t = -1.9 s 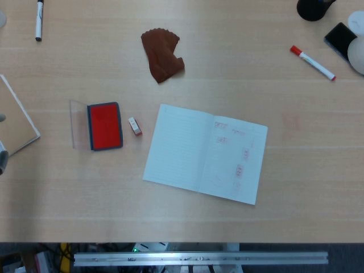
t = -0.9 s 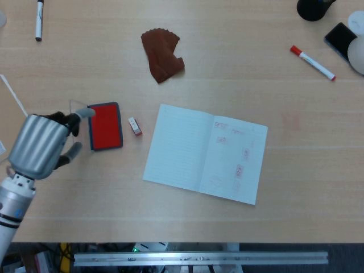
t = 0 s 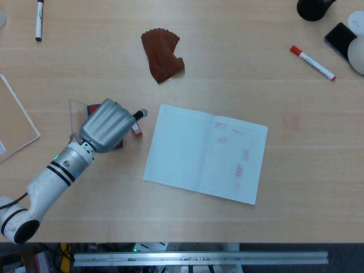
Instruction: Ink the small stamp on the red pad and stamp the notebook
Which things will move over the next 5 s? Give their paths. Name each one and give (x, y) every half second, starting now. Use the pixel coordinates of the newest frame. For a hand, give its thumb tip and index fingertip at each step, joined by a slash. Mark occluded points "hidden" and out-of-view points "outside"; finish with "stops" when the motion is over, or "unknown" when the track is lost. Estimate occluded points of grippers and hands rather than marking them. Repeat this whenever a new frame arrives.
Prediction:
small red and white stamp: (135, 126) (135, 126) (135, 126) (139, 126) (140, 125) (140, 125) (140, 125) (140, 125) (141, 125) (142, 127) (145, 128)
silver robot hand: (123, 135)/(145, 113) (126, 132)/(146, 113) (127, 130)/(147, 112) (132, 129)/(153, 110) (134, 130)/(152, 112) (135, 130)/(151, 114) (134, 129)/(150, 115) (135, 130)/(150, 117) (136, 129)/(149, 118) (137, 129)/(148, 121) (139, 129)/(149, 122)

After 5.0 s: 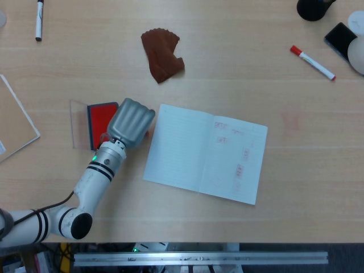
small red and white stamp: (144, 127) (154, 130) hidden hidden hidden hidden hidden hidden hidden hidden hidden
silver robot hand: (139, 129)/(148, 122) (148, 132)/(159, 124) (146, 132)/(157, 124) (121, 128)/(132, 120) (104, 127)/(115, 119) (110, 128)/(121, 121) (118, 129)/(129, 121) (149, 153)/(160, 147) (158, 164)/(170, 159) stops

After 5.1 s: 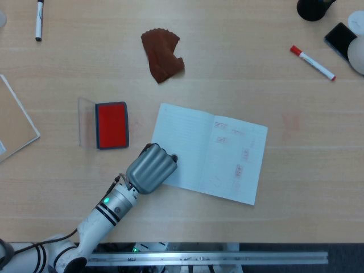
silver robot hand: (158, 165)/(168, 161) (158, 163)/(169, 159) (162, 154)/(173, 149) (164, 148)/(175, 143) (164, 149)/(175, 143) (165, 147)/(176, 142) (173, 144)/(184, 139) (173, 136)/(184, 131) stops

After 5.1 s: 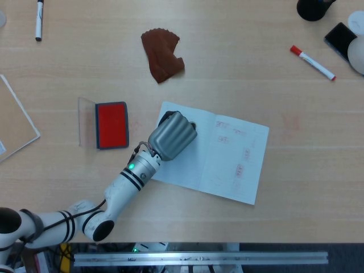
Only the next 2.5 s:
silver robot hand: (174, 134)/(185, 129) (155, 126)/(166, 120) (147, 127)/(158, 121) (144, 124)/(157, 115) (144, 125)/(161, 107) (144, 125)/(163, 101)

